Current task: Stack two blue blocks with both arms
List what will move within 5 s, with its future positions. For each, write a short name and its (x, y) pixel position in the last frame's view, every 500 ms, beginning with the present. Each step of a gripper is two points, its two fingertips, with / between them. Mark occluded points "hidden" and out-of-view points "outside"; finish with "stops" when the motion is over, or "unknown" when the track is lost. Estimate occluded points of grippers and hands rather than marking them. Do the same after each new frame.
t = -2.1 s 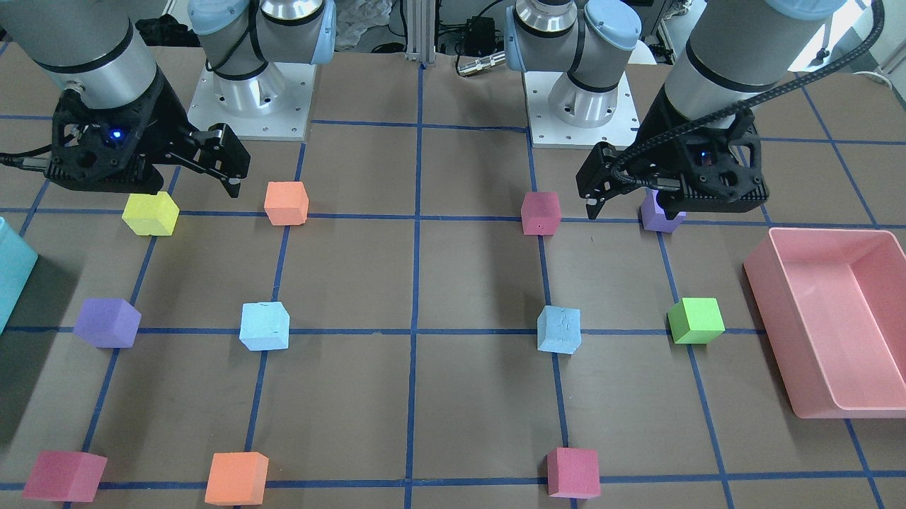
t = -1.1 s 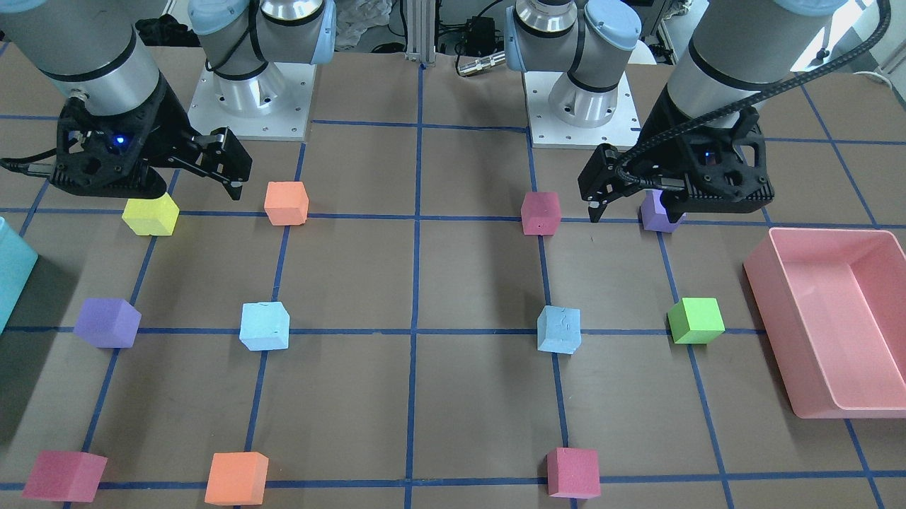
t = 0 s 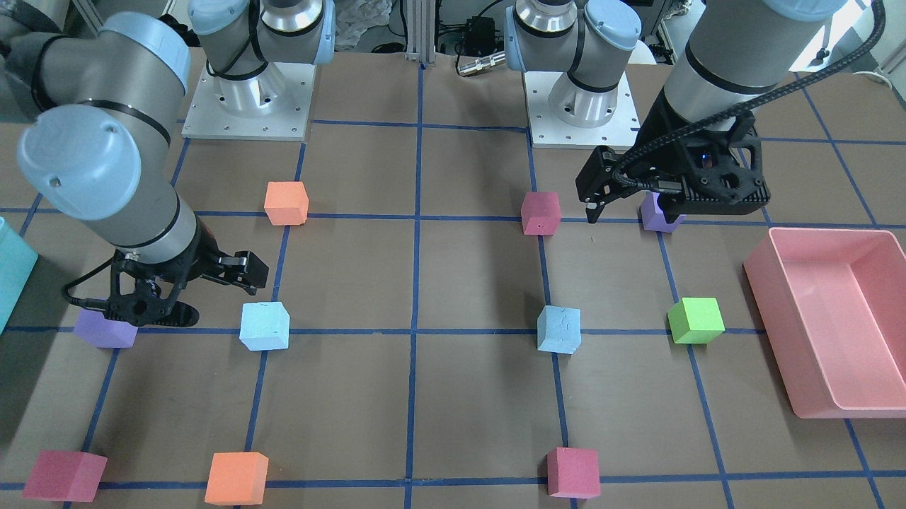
light blue block: (265, 325) (265, 325) (265, 325) (265, 325) (276, 321) (305, 309) (333, 298) (385, 266) (414, 244) (414, 238) (415, 235)
robot's left gripper: (664, 217)/(594, 218) (665, 217)/(594, 217) (663, 217)/(592, 217) (648, 235)/(581, 235) (612, 295)/(555, 294) (588, 317)/(538, 316) (577, 326)/(540, 325) (573, 332)/(546, 331) (575, 338)/(548, 337) (574, 329)/(547, 328) (579, 312)/(550, 311)
robot's right gripper: (254, 288)/(190, 282) (269, 312)/(211, 307) (288, 319)/(234, 315) (294, 321)/(243, 318) (294, 332)/(244, 329) (286, 334)/(255, 332) (324, 316)/(292, 312) (416, 265)/(386, 262) (428, 238)/(400, 234) (423, 230)/(396, 227) (426, 235)/(399, 235)

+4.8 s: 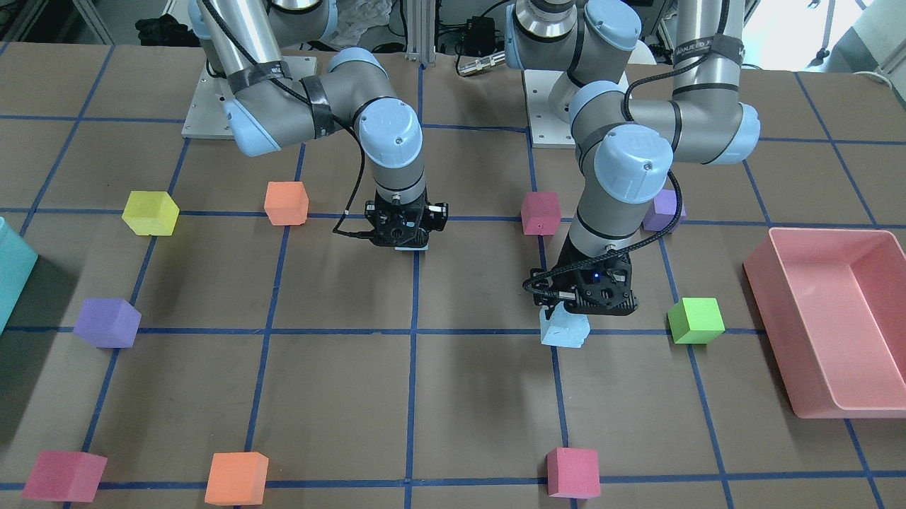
light blue block: (565, 324) (563, 310) (560, 295) (539, 277) (499, 256) (459, 234) (430, 224) (419, 222) (419, 216) stops
robot's left gripper: (577, 318)/(549, 317) (581, 302)/(552, 301) (577, 286)/(548, 285) (571, 268)/(542, 267) (537, 243)/(508, 243) (480, 222)/(452, 221) (439, 216)/(412, 215) (430, 216)/(403, 215) (431, 212)/(405, 212) (429, 211)/(400, 211) (433, 211)/(382, 210)
robot's right gripper: (426, 234)/(398, 233) (429, 238)/(401, 239) (431, 240)/(402, 240) (433, 239)/(386, 238) (398, 241)/(343, 239) (308, 265)/(245, 266) (273, 256)/(209, 255) (251, 237)/(183, 233) (252, 227)/(183, 224) (263, 214)/(194, 214) (261, 210)/(193, 208)

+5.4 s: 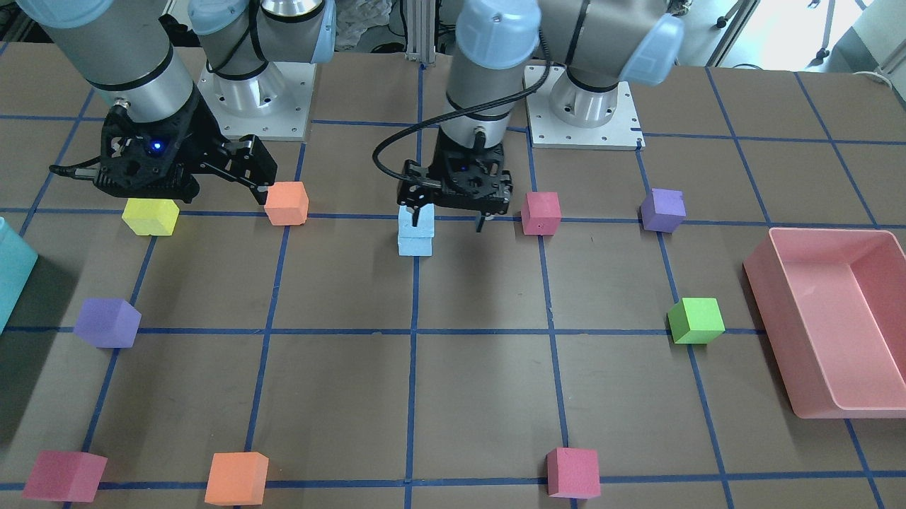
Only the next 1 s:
robot's left gripper: (472, 227)/(415, 223) (627, 230)/(560, 224) (701, 205)/(630, 206)

